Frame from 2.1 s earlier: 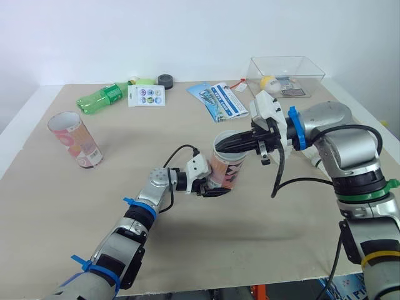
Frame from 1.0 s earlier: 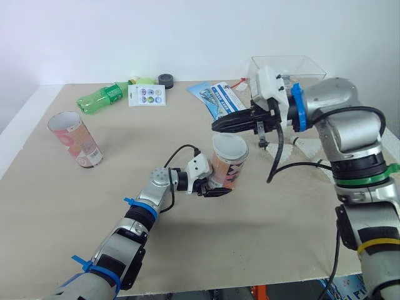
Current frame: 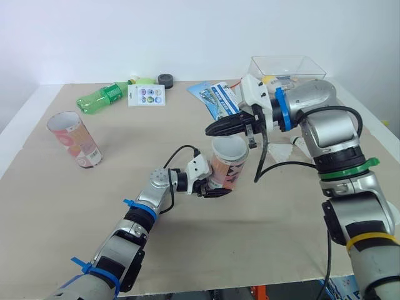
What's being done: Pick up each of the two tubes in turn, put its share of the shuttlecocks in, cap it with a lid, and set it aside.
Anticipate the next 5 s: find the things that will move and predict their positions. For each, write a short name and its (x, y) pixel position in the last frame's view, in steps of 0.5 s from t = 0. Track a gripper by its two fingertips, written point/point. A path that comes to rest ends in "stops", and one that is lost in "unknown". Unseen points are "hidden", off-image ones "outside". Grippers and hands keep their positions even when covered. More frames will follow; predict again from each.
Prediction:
right gripper: (206, 134)/(206, 130) (209, 136)/(209, 132) (217, 141)/(217, 137) (226, 148)/(226, 144) (232, 149)/(232, 145) (234, 133)/(233, 101) (221, 139)/(219, 118) (223, 139)/(223, 131) (224, 141)/(224, 138) (225, 138)/(225, 132) (227, 133)/(227, 121)

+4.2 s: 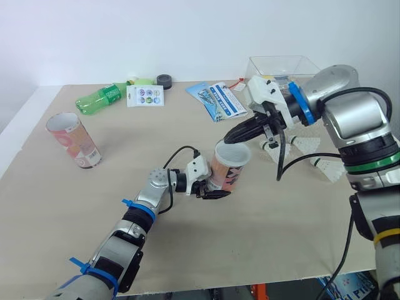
right gripper: (224, 142)/(224, 139) (226, 136)/(226, 127) (228, 130)/(228, 116) (230, 128)/(228, 111) (227, 142)/(226, 135) (226, 149)/(226, 146) (226, 152)/(226, 148) (226, 155)/(226, 151) (222, 151)/(222, 147) (215, 142)/(215, 138) (212, 142)/(212, 138)

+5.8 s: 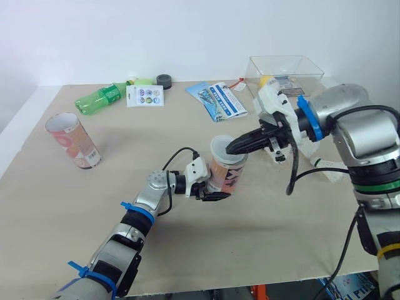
right gripper: (226, 152)/(226, 149) (231, 147)/(232, 135) (228, 137)/(229, 117) (222, 143)/(222, 132) (223, 141)/(224, 136) (222, 144)/(223, 138) (222, 143)/(223, 137) (224, 144)/(224, 135) (226, 147)/(224, 136) (225, 147)/(224, 142) (221, 150)/(221, 146)

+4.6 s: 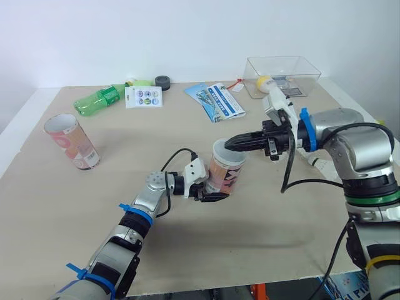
pink patterned tube: (224, 169) (224, 170) (223, 171) (223, 172) (223, 172) (224, 172) (224, 172) (226, 173) (229, 174) (233, 175) (228, 176)
white round lid: (229, 151) (227, 152) (225, 152) (225, 153) (225, 154) (226, 155) (227, 156) (229, 157) (233, 158) (238, 159) (232, 161)
left gripper: (229, 195)/(224, 176) (229, 196)/(224, 177) (229, 197)/(224, 178) (229, 197)/(224, 178) (230, 198)/(225, 179) (230, 198)/(225, 179) (229, 198)/(224, 179) (230, 199)/(226, 180) (233, 201)/(229, 182) (236, 203)/(232, 183) (220, 206)/(215, 182)
right gripper: (224, 148)/(224, 144) (221, 151)/(221, 147) (217, 154)/(217, 151) (216, 157)/(216, 154) (216, 160)/(216, 157) (217, 159)/(217, 156) (217, 159)/(217, 155) (226, 158)/(226, 151) (247, 154)/(249, 140) (269, 151)/(271, 129) (243, 179)/(247, 155)

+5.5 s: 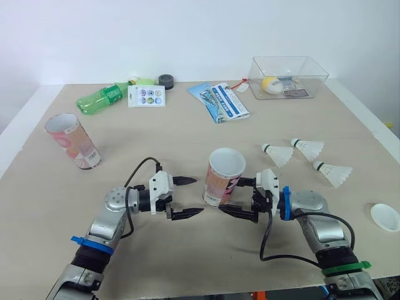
pink patterned tube: (223, 178) (217, 179) (211, 181) (208, 182) (224, 173) (299, 136) (397, 146) (396, 153) (389, 157) (387, 159) (385, 159)
white round lid: (227, 162) (220, 164) (212, 167) (210, 168) (230, 158) (299, 113) hidden hidden hidden hidden hidden
pink patterned tube: (74, 142) (71, 142) (69, 143) (68, 143) (69, 143) (70, 143) (68, 144) (62, 147) stops
left gripper: (204, 209)/(198, 181) (199, 213)/(192, 184) (194, 217)/(187, 187) (194, 218)/(187, 188) (198, 216)/(192, 186) (206, 216)/(203, 184) (215, 224)/(213, 191) (217, 221)/(215, 188) (217, 216)/(213, 185) (218, 214)/(214, 182) (219, 214)/(216, 182)
right gripper: (217, 207)/(223, 181) (209, 209)/(214, 184) (200, 212)/(205, 187) (195, 212)/(200, 189) (205, 200)/(212, 180) (261, 156)/(278, 142) (361, 156)/(384, 149) (361, 162)/(383, 156) (355, 164)/(378, 157) (361, 164)/(386, 159) (363, 169)/(393, 165)

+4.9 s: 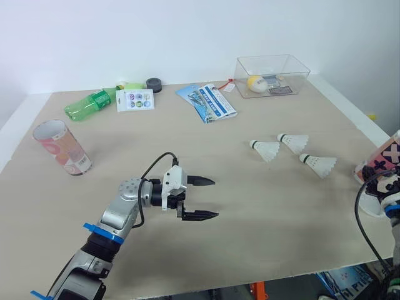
pink patterned tube: (385, 159) (387, 160) (383, 156) (389, 166) (386, 164) (383, 162) (382, 162) (384, 162) (385, 164) (391, 170) (396, 176)
pink patterned tube: (62, 147) (64, 148) (58, 149) (63, 144) (62, 143) (61, 142) (62, 140) (64, 139) (77, 140) (134, 150) (191, 160)
left gripper: (219, 214)/(216, 182) (219, 211)/(217, 181) (211, 189)/(201, 164) (157, 167)/(132, 160) (129, 163)/(104, 158) (100, 160)/(76, 155) (90, 156)/(66, 153) (92, 154)/(69, 150) (102, 154)/(80, 149) (141, 169)/(130, 157) (180, 184)/(179, 165)
right gripper: (364, 167)/(394, 162) (357, 178)/(392, 178) (281, 189)/(299, 167) (195, 186)/(194, 159) (193, 182)/(194, 156) (192, 178)/(194, 152) (192, 177)/(195, 151) (192, 178)/(196, 152) (198, 178)/(203, 152) (222, 172)/(232, 150) (247, 166)/(262, 147)

